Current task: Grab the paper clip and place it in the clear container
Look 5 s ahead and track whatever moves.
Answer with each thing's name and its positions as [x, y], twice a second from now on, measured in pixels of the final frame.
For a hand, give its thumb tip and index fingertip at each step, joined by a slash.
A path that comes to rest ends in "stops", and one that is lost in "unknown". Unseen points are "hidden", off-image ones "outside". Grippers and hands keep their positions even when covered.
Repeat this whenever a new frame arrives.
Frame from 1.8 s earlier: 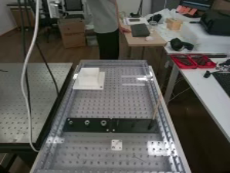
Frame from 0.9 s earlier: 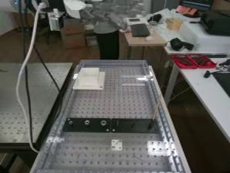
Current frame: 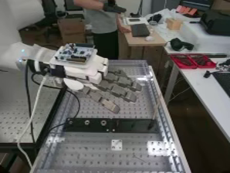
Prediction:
five-fingered robot hand: [116, 74]/[129, 79] [112, 109]/[122, 112] [116, 129]/[124, 130] [119, 130]/[127, 131] [122, 132]/[130, 131] [123, 134]/[131, 134] [124, 136]/[132, 136] [124, 137]/[132, 137] [124, 139]/[132, 138] stops
human hand in black glove on the left: [120, 9]/[126, 10] [122, 19]/[128, 21] [124, 25]/[130, 26] [125, 27]/[131, 27] [126, 28]/[132, 29] [126, 29]/[132, 30] [126, 31]/[133, 32] stops
bare human hand on the right: [123, 33]/[130, 32] [120, 34]/[128, 32] [119, 32]/[124, 32] [118, 32]/[124, 32] [118, 32]/[123, 32] outside outside outside outside outside outside

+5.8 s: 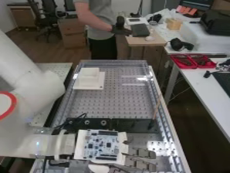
five-fingered robot hand: [124, 140]/[131, 139] [118, 105]/[125, 104] [116, 63]/[123, 60] [119, 42]/[125, 39] [126, 47]/[132, 45] [131, 57]/[138, 56] [134, 63]/[142, 61] [136, 63]/[146, 61] [133, 41]/[147, 40] [128, 35]/[145, 33] [123, 33]/[142, 30]
human hand in black glove on the left: [126, 32]/[132, 33] [124, 15]/[129, 15] [122, 5]/[128, 5] [123, 5]/[129, 5] [126, 10]/[132, 11] [129, 13]/[135, 14] [131, 14]/[137, 15] [132, 15]/[139, 16] outside outside outside
bare human hand on the right: outside [118, 32]/[124, 33] [121, 33]/[127, 32] [122, 33]/[129, 32] [122, 33]/[129, 32] [122, 32]/[129, 31] [123, 31]/[130, 30] [124, 30]/[132, 29] [131, 31]/[139, 29] outside outside

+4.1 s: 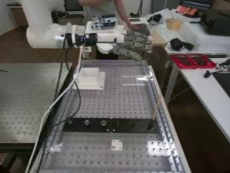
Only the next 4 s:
five-fingered robot hand: [133, 37]/[148, 36] [127, 35]/[145, 33] [122, 32]/[142, 30] [119, 30]/[140, 28] [118, 29]/[138, 27] [118, 27]/[139, 24] [118, 26]/[139, 24] [118, 27]/[138, 25] [117, 28]/[138, 26]

